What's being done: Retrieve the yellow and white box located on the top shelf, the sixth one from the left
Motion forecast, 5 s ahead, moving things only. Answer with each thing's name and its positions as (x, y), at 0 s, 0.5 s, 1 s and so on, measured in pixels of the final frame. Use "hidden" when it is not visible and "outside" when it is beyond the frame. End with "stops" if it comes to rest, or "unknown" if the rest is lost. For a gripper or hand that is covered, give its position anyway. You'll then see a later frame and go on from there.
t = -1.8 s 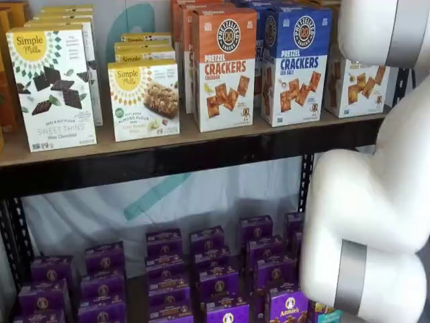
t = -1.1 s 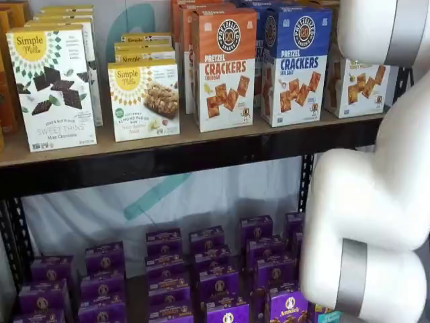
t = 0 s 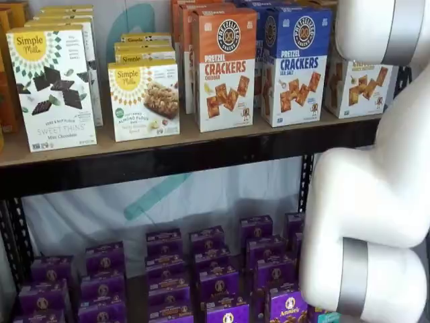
yellow and white pretzel cracker box: (362, 61) (362, 61) (363, 61) (363, 61) (363, 61) (363, 61) (365, 62) (368, 63) (372, 63) (375, 69) (371, 84)

